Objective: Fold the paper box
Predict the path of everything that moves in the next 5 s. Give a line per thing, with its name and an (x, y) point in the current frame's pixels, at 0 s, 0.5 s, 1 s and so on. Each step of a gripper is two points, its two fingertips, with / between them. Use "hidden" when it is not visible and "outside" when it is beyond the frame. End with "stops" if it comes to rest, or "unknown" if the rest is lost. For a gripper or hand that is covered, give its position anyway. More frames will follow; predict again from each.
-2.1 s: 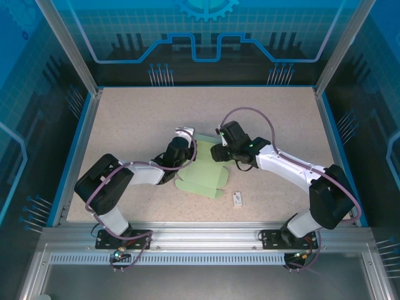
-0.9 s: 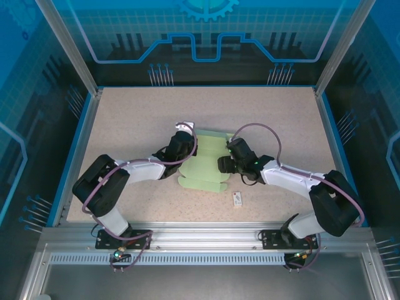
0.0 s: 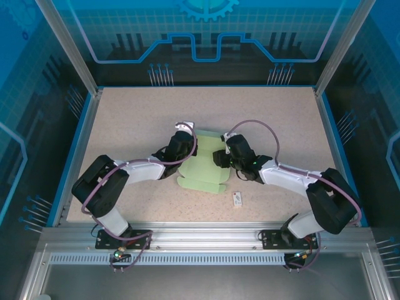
light green paper box: (205, 161) (204, 160) (203, 158) (203, 157) (202, 155) (202, 153) (205, 152) (204, 153) (205, 155) stops
robot's left gripper: (190, 136)/(192, 136) (188, 136)/(189, 136) (183, 133)/(184, 133) stops
robot's right gripper: (216, 154)/(224, 152) (217, 158)/(227, 154) (244, 142)/(255, 139) (227, 148)/(235, 144) (217, 143)/(224, 138) (218, 135)/(221, 134) (223, 133)/(225, 132) (221, 134)/(226, 132) (223, 139)/(227, 137) (225, 136)/(228, 135) (221, 139)/(229, 136)

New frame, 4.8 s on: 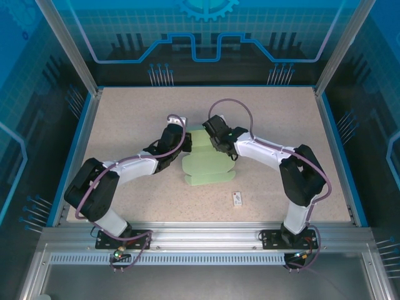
light green paper box: (206, 156) (202, 157) (198, 157) (199, 162) (201, 158) (203, 154) (202, 153) (196, 155) (189, 157) (201, 151) (208, 144)
robot's left gripper: (186, 134)/(187, 135) (185, 135)/(186, 135) (185, 137)/(186, 137) (188, 146)/(189, 146) (188, 145)/(194, 147) (188, 140)/(198, 144) (178, 120)/(191, 123) (149, 147)/(161, 145) (160, 166)/(171, 164) (178, 153)/(188, 150) (190, 132)/(200, 130)
robot's right gripper: (224, 138)/(228, 136) (214, 140)/(227, 135) (225, 131)/(239, 126) (228, 141)/(242, 137) (229, 143)/(242, 139) (228, 144)/(242, 140) (218, 138)/(229, 135) (212, 148)/(222, 146) (204, 164)/(213, 164) (212, 158)/(222, 158) (207, 169)/(217, 168)

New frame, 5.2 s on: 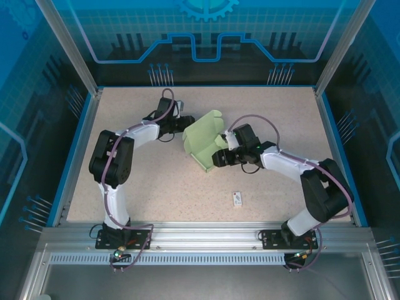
light green paper box: (208, 141) (208, 141) (208, 141) (208, 141) (209, 142) (210, 142) (211, 143) (212, 142) (214, 140) (216, 138) (217, 137)
robot's left gripper: (182, 126)/(193, 124) (171, 124)/(182, 123) (170, 126)/(181, 125) stops
robot's right gripper: (214, 160)/(225, 158) (224, 141)/(233, 135) (226, 148)/(230, 144) (224, 151)/(230, 145) (226, 147)/(230, 143) (228, 147)/(230, 144) (229, 147)/(231, 145) (230, 146)/(231, 145) (232, 143)/(233, 142) (233, 142)/(234, 140) (234, 141)/(235, 139)

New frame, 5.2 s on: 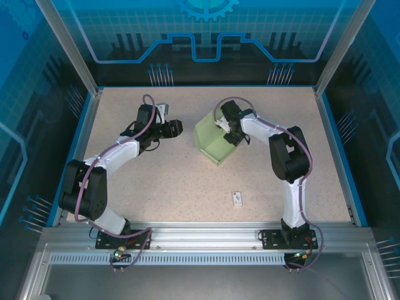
small white printed block: (238, 199) (238, 199) (238, 199) (238, 199) (238, 199) (238, 199) (237, 197) (237, 188) hidden hidden (221, 150)
robot's left gripper: (169, 127)/(180, 126) (169, 128)/(180, 127) (169, 129)/(180, 128) (169, 129)/(180, 128) (168, 133)/(179, 131) (180, 156)/(190, 155) (181, 157)/(191, 157) (181, 157)/(191, 157) (178, 158)/(189, 157) stops
robot's right gripper: (235, 140)/(237, 138) (238, 138)/(239, 137) (236, 140)/(239, 138) (232, 145)/(239, 140) (234, 141)/(244, 136) (230, 180)/(243, 174) (232, 202)/(245, 198) (234, 199)/(241, 196) (223, 152)/(230, 151) (217, 149)/(224, 147) (216, 142)/(227, 138)

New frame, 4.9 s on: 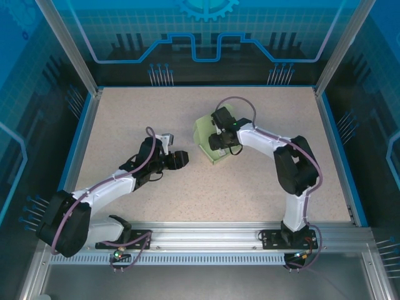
light green paper box: (216, 134) (216, 134) (216, 134) (216, 133) (215, 132) (212, 134) (211, 132) (212, 132) (212, 136) (210, 141) (209, 146)
small white printed block: (221, 150) (221, 150) (221, 150) (220, 150) (219, 150) (214, 151) (211, 148) (210, 148) (208, 151) (208, 154) (206, 156)
robot's left gripper: (176, 156)/(187, 156) (183, 138)/(194, 140) (190, 132)/(201, 135) (192, 134)/(198, 136) (194, 135)/(196, 135) (191, 131)/(192, 131) (192, 126)/(193, 126) (193, 127)/(194, 127) (194, 132)/(194, 132) (194, 139)/(194, 139) (191, 144)/(192, 144)
robot's right gripper: (214, 145)/(225, 142) (230, 120)/(242, 115) (227, 118)/(235, 111) (228, 118)/(232, 114) (229, 117)/(231, 115) (229, 122)/(229, 121) (229, 122)/(230, 122) (228, 123)/(229, 123) (228, 128)/(228, 128) (228, 135)/(228, 135) (226, 143)/(226, 143)

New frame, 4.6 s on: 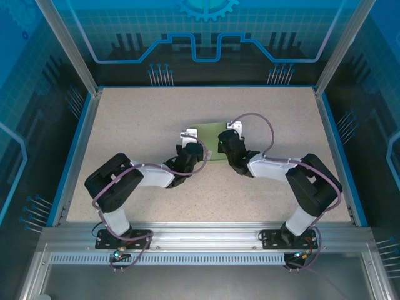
light green paper box: (210, 142) (209, 147) (208, 151) (208, 152) (208, 152) (208, 152) (208, 152) (209, 152) (208, 160) stops
small white printed block: (208, 155) (206, 156) (205, 157) (205, 157) (205, 157) (205, 157) (205, 157) (206, 157) (206, 166) (208, 169) (208, 170)
robot's left gripper: (193, 139)/(194, 139) (190, 145)/(191, 145) (188, 152)/(189, 153) (184, 154)/(192, 155) (186, 161)/(196, 164) (179, 141)/(190, 144) (190, 132)/(201, 134) (197, 140)/(207, 144) (198, 144)/(209, 147) stops
robot's right gripper: (227, 136)/(228, 136) (225, 144)/(226, 144) (225, 151)/(225, 151) (227, 151)/(227, 151) (227, 151)/(227, 151) (227, 150)/(227, 150) (226, 150)/(226, 150) (226, 150)/(227, 150) (225, 154)/(234, 152) (225, 155)/(236, 150) (219, 150)/(230, 145)

